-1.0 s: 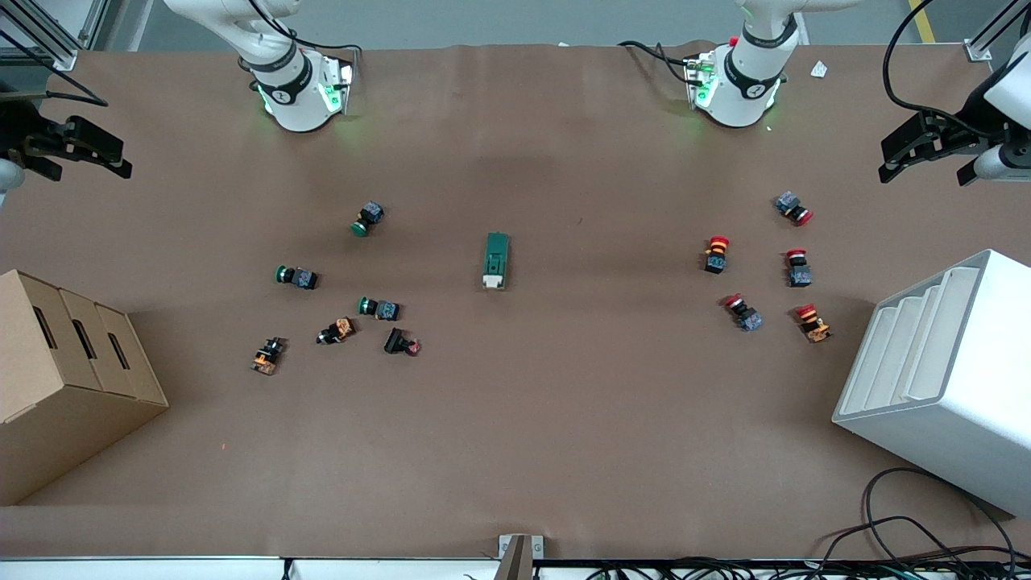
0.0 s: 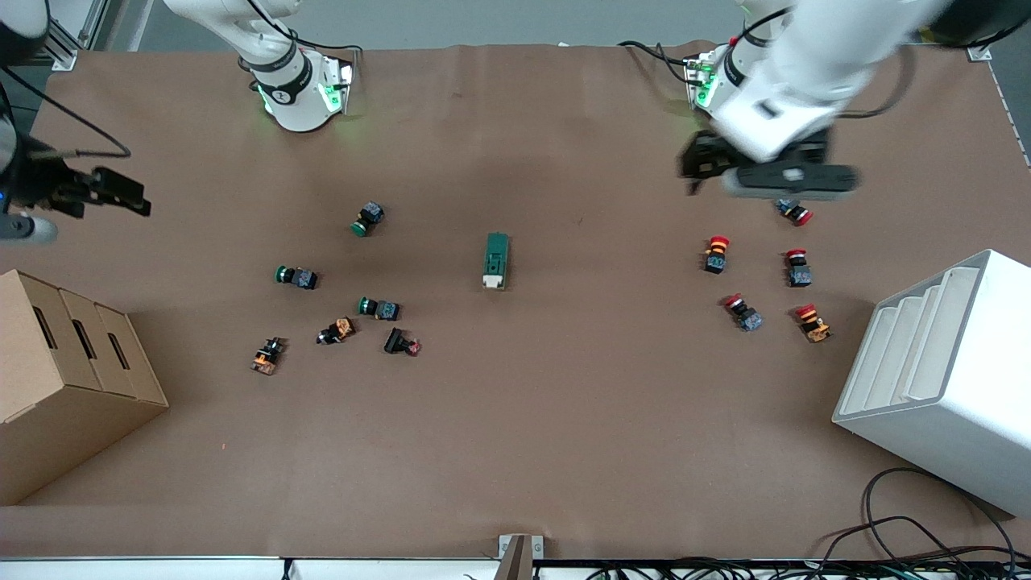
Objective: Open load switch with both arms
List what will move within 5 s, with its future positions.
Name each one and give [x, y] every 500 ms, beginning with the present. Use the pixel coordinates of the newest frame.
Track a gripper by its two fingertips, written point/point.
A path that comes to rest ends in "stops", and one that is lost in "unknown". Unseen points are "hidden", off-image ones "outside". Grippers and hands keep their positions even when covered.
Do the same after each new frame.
robot's left gripper: [696, 190]/[762, 193] [549, 207]/[603, 199] [486, 215]/[530, 200] [476, 225]/[515, 211] [481, 228]/[519, 223] [482, 236]/[520, 236] stops
robot's right gripper: [81, 209]/[144, 207] [116, 254]/[174, 254] [240, 253]/[288, 276] [356, 269]/[387, 305] [445, 268]/[462, 307] [477, 250]/[491, 287] [468, 228]/[484, 266] [466, 211]/[483, 249] [470, 209]/[486, 246] [480, 207]/[497, 243] [439, 211]/[463, 246]

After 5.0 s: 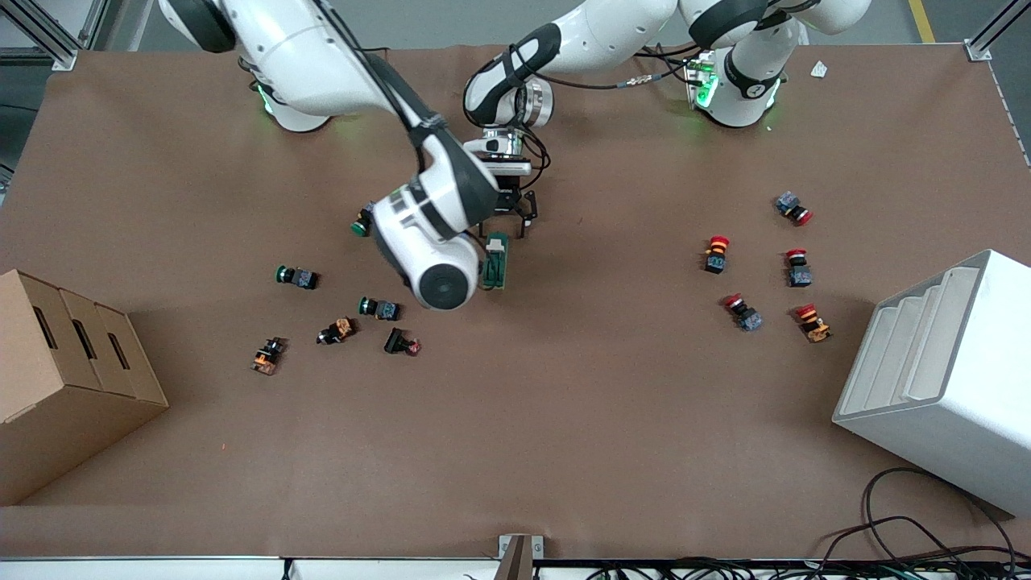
robot's left gripper: [483, 238]/[521, 239] [482, 238]/[520, 238] [464, 232]/[504, 228] [461, 216]/[506, 203] [547, 232]/[600, 211] [668, 259]/[731, 236] [812, 215]/[883, 198] [874, 171]/[948, 168] [876, 149]/[950, 147] [869, 157]/[942, 156] [868, 158]/[941, 158]
robot's right gripper: [439, 211]/[463, 246] [327, 262]/[372, 284] [196, 299]/[253, 304] [137, 284]/[196, 289] [117, 272]/[176, 275] [94, 269]/[156, 272] [93, 265]/[156, 267] [83, 255]/[144, 257] [70, 239]/[135, 239] [57, 248]/[122, 250] [34, 218]/[100, 221]

